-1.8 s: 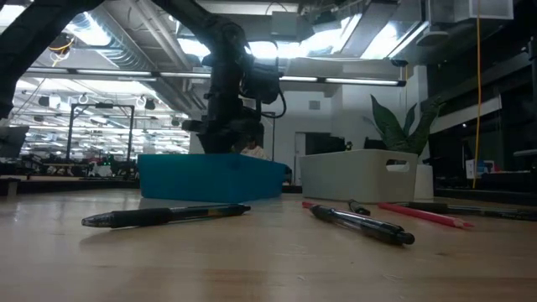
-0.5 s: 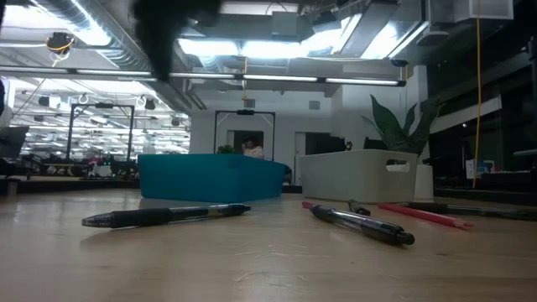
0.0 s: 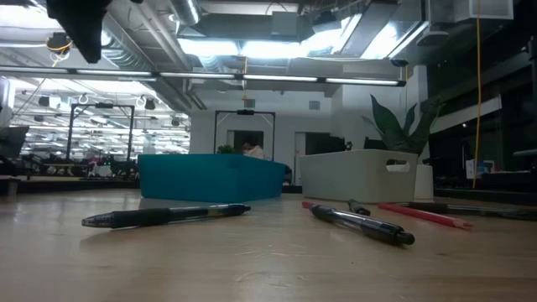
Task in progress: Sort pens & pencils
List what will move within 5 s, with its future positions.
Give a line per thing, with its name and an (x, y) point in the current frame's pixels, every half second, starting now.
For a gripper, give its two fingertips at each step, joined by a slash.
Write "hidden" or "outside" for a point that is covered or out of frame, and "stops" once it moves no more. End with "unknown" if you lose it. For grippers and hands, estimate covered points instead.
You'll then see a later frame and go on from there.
red pencil: (346, 214) (346, 214) (346, 214) (346, 214) (346, 214) (346, 214) (342, 213) (340, 213) (342, 213) (336, 196) (325, 167)
robot's left gripper: (93, 64)/(94, 61) (91, 63)/(93, 62) (82, 48)/(82, 46) (65, 56)/(65, 53) (57, 62)/(56, 61) stops
robot's right gripper: outside (298, 62)/(307, 69) (290, 86)/(305, 89) (303, 156)/(318, 155) (300, 193)/(316, 192) (302, 193)/(318, 193) (308, 216)/(324, 214) (308, 217)/(322, 216) (313, 217)/(316, 216) (297, 198)/(299, 198) (296, 167)/(296, 167)

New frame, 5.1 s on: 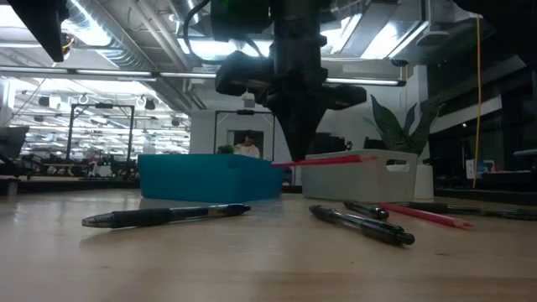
red pencil: (323, 161) (322, 189) (321, 212) (321, 212) (321, 212) (315, 211) (311, 200) (323, 194) (341, 208) (344, 211) (344, 211)
robot's right gripper: (296, 162)/(296, 162) (294, 159)/(295, 159) (292, 188)/(306, 189) (289, 199)/(307, 200) (290, 216)/(308, 217) (297, 216)/(299, 216) (288, 199)/(289, 199) (294, 188)/(294, 188) (298, 187)/(302, 187) (312, 203)/(327, 202) (316, 214)/(330, 213)

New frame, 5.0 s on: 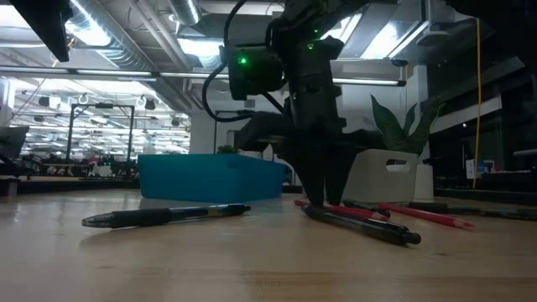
red pencil: (344, 211) (338, 210) (331, 210) (329, 209) (328, 209) (327, 209) (324, 207) (310, 201) (309, 198) (308, 204) (294, 209)
robot's right gripper: (316, 214)/(330, 213) (319, 213)/(320, 213) (311, 210)/(311, 210) (306, 211)/(312, 211) (307, 211)/(311, 211) (308, 210)/(309, 210) (308, 209)/(309, 209) (291, 196)/(292, 196) (292, 194)/(292, 194) stops

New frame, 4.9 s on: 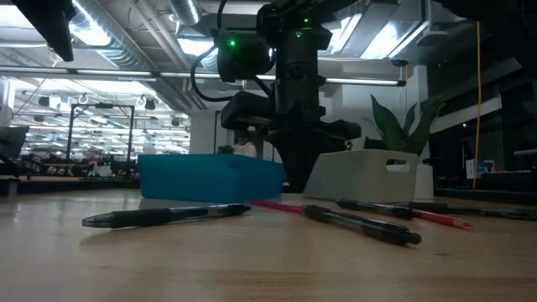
robot's left gripper: (69, 62)/(68, 60) (81, 55)/(77, 53) (82, 91)/(74, 88) (194, 134)/(186, 134) (254, 158)/(246, 161) (267, 170)/(258, 173) (274, 193)/(264, 197) (280, 191)/(271, 195) (284, 207)/(274, 212) (294, 202)/(286, 206) (289, 208)/(281, 212)
robot's right gripper: (295, 193)/(295, 193) (292, 187)/(296, 188) (270, 18)/(271, 18) outside outside outside outside stops

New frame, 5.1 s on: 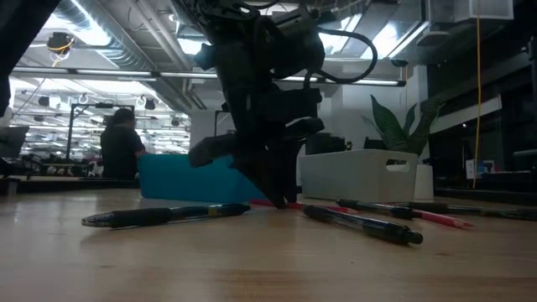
red pencil: (303, 206) (301, 207) (296, 207) (285, 206) (284, 196) (282, 167) (277, 140) (266, 121) (235, 137) (227, 138) hidden
robot's left gripper: (290, 209)/(282, 213) (287, 211)/(282, 213) (285, 211)/(284, 212) (274, 204)/(274, 204) (271, 199)/(270, 200) (277, 159)/(277, 159) (288, 109)/(288, 109) (258, 122)/(258, 122) (231, 137)/(231, 137) (227, 142)/(227, 142) (213, 168)/(213, 168)

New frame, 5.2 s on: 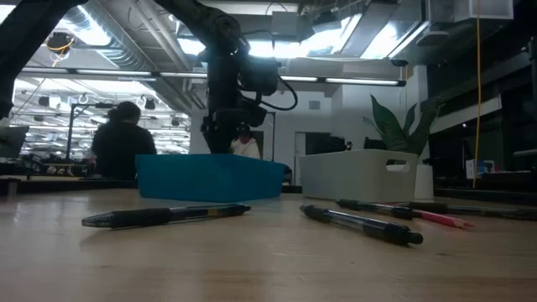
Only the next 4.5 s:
robot's left gripper: (219, 169)/(220, 169) (211, 168)/(213, 168) (214, 108)/(212, 107) (246, 131)/(237, 133) (323, 95)/(316, 97) (347, 115)/(343, 117) (216, 100)/(213, 102) (154, 68)/(153, 67) (152, 57)/(151, 57) (152, 57)/(151, 58)
robot's right gripper: outside outside outside outside outside outside outside outside (377, 63)/(379, 64) (399, 140)/(408, 143)

